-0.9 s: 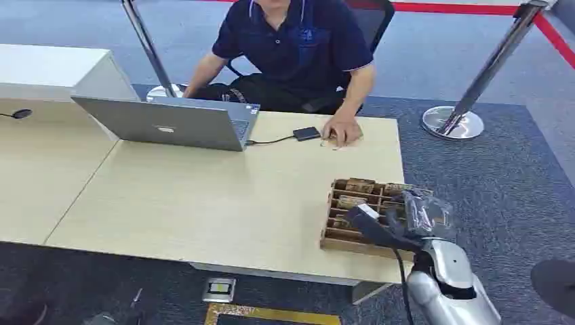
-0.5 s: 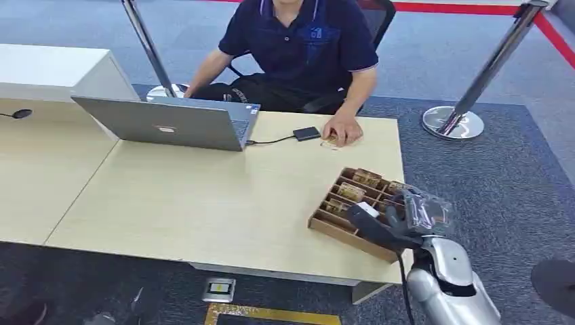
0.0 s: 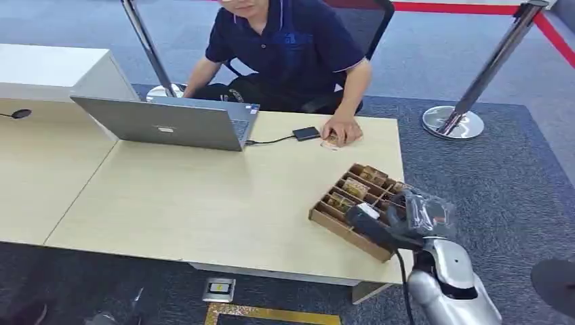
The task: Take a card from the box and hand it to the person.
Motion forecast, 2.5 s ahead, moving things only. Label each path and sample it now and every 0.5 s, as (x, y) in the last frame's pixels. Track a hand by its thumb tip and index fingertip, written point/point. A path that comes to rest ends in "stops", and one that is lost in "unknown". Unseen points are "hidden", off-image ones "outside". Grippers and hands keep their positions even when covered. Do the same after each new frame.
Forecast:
brown cardboard divider box: (369, 211) (377, 207) (377, 207) (380, 213) stops
small gold card: (393, 208) (397, 203) (398, 179) (355, 156) (327, 146) (323, 151)
robot hand: (391, 207)/(394, 199) (391, 205)/(394, 196) (385, 173)/(389, 165) (344, 154)/(348, 146) (316, 146)/(320, 138) (313, 152)/(315, 143)
human hand on the right: (323, 137)/(341, 145) (323, 136)/(342, 145) (340, 175)/(355, 177) (335, 170)/(348, 177) (328, 160)/(338, 170) (321, 149)/(328, 160)

